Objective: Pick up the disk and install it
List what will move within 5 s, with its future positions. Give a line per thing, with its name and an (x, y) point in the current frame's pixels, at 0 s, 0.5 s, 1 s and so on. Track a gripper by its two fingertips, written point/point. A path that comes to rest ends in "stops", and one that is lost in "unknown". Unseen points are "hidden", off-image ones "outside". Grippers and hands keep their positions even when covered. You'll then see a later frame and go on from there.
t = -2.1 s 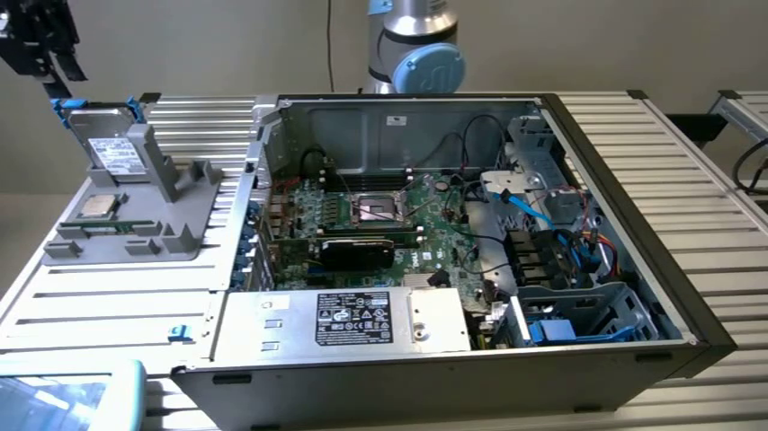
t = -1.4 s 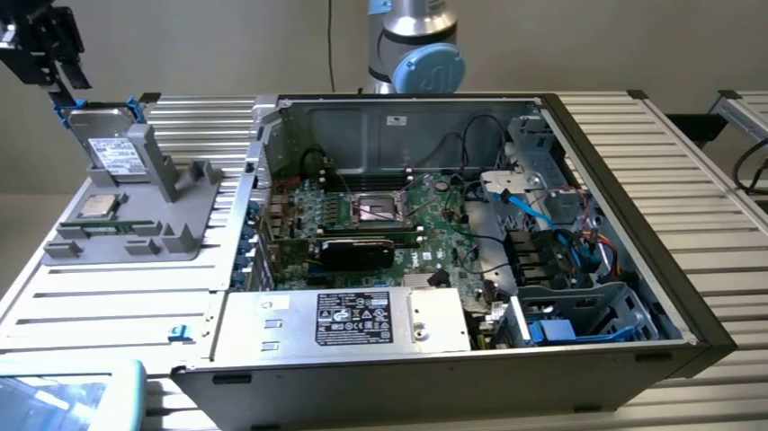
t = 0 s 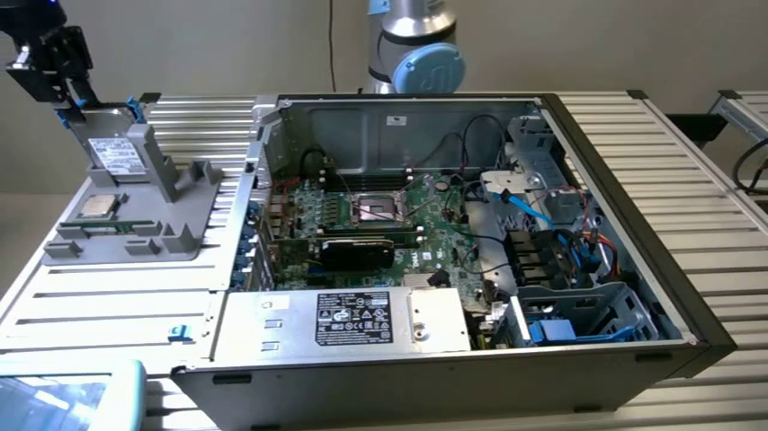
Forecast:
gripper: (93, 109)/(81, 125) (97, 114)/(84, 130) (99, 119)/(87, 136) (102, 124)/(90, 140) stops

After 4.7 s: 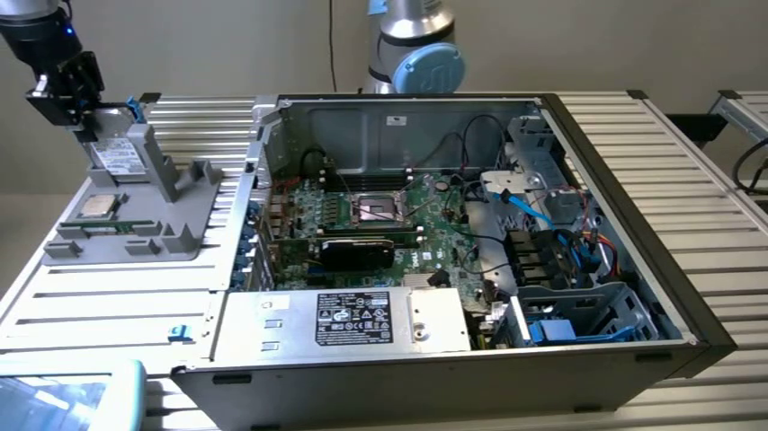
hard disk in blue caddy: (113, 142) (113, 142) (113, 142) (113, 142) (113, 142) (113, 142) (113, 142) (112, 140) (110, 135) (107, 129) (102, 119)
gripper: (105, 128)/(94, 145) (105, 129)/(93, 146) (105, 129)/(93, 146) (106, 129)/(93, 146) (106, 130)/(93, 146) (104, 133)/(96, 144) (104, 134)/(97, 144) (103, 131)/(95, 141) (102, 129)/(94, 140) (96, 120)/(88, 130) (91, 110)/(83, 121)

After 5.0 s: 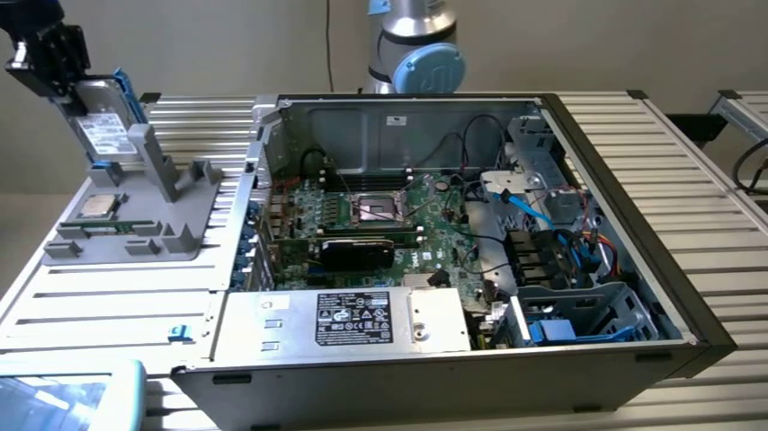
hard disk in blue caddy: (102, 119) (97, 107) (91, 95) (85, 80) (82, 66) (85, 54) (90, 46) (96, 40) stops
gripper: (91, 110)/(83, 121) (85, 99)/(76, 109) (76, 85)/(67, 95) (68, 70)/(58, 80) (62, 56)/(52, 66) (66, 44)/(55, 53) (71, 35)/(60, 43) (77, 27)/(67, 36) (77, 21)/(66, 30) (75, 19)/(64, 28) (71, 20)/(60, 29)

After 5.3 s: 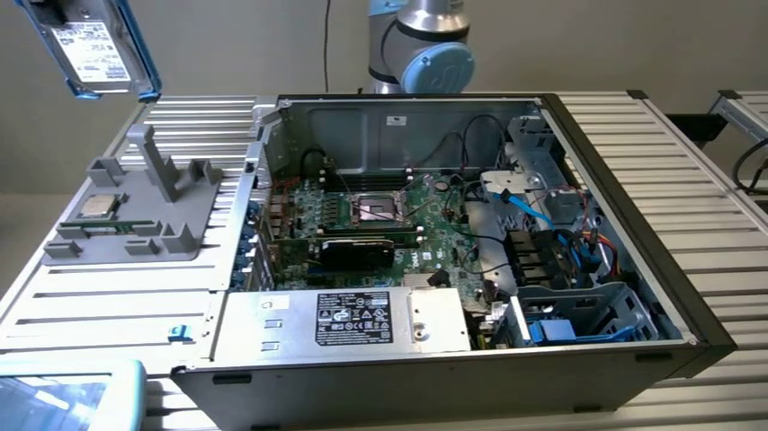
hard disk in blue caddy: (91, 36) (95, 38) (102, 39) (112, 41) (114, 44) (118, 41) (124, 35) (133, 30) (142, 28) (157, 27) (173, 27)
gripper: (69, 21)/(58, 30) (70, 23)/(59, 32) (79, 23)/(67, 33) (89, 25)/(78, 35) (91, 29)/(79, 39) (93, 25)/(82, 35) (97, 16)/(86, 27) (105, 10)/(93, 21) (114, 6)/(102, 16) (126, 3)/(114, 14) (141, 2)/(131, 13)

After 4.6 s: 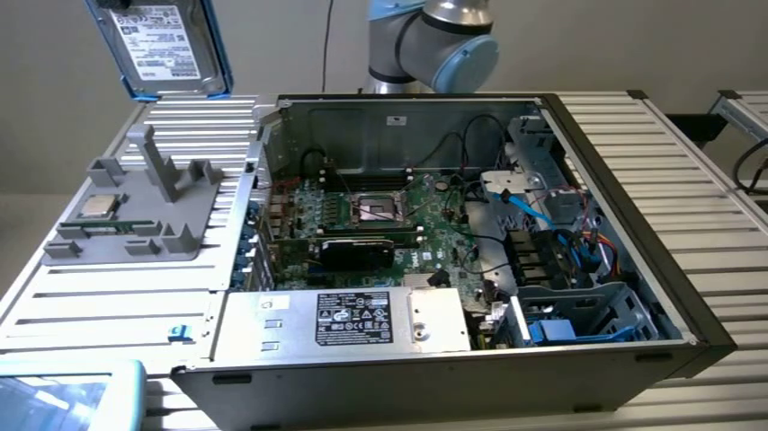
hard disk in blue caddy: (160, 26) (177, 27) (194, 28) (211, 29) (231, 30) (251, 32) (273, 34) (296, 37) (320, 40) (345, 43) (370, 46)
gripper: (129, 3)/(118, 14) (145, 2)/(134, 14) (162, 3)/(152, 14) (181, 3)/(171, 15) (200, 4)/(191, 16) (219, 5)/(212, 17) (241, 6)/(235, 19) (266, 9)/(261, 21) (290, 11)/(287, 24) (314, 14)/(312, 27) (339, 17)/(338, 30)

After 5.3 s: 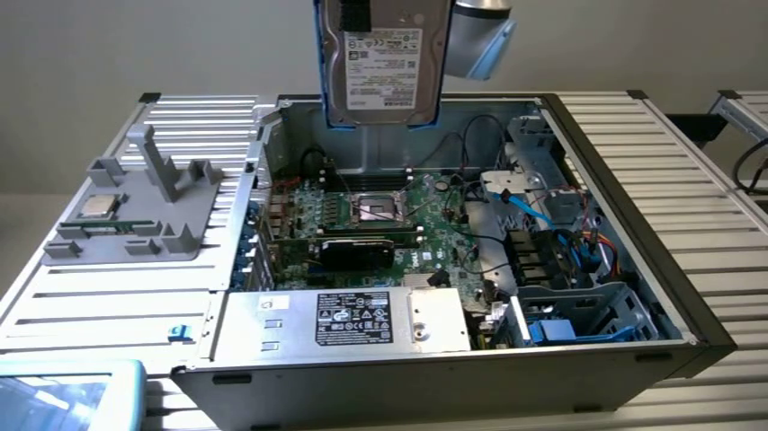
hard disk in blue caddy: (385, 49) (408, 55) (430, 62) (450, 71) (473, 78) (496, 86) (519, 94) (542, 102) (574, 109) (605, 116) (636, 124)
gripper: (353, 19)/(353, 33) (376, 24)/(377, 38) (397, 30)/(400, 45) (414, 37)/(419, 53) (427, 46)/(432, 64) (442, 56)/(449, 75) (469, 64)/(478, 83) (502, 68)/(514, 88) (536, 72)/(550, 93) (569, 78)/(587, 100) (601, 86)/(622, 109)

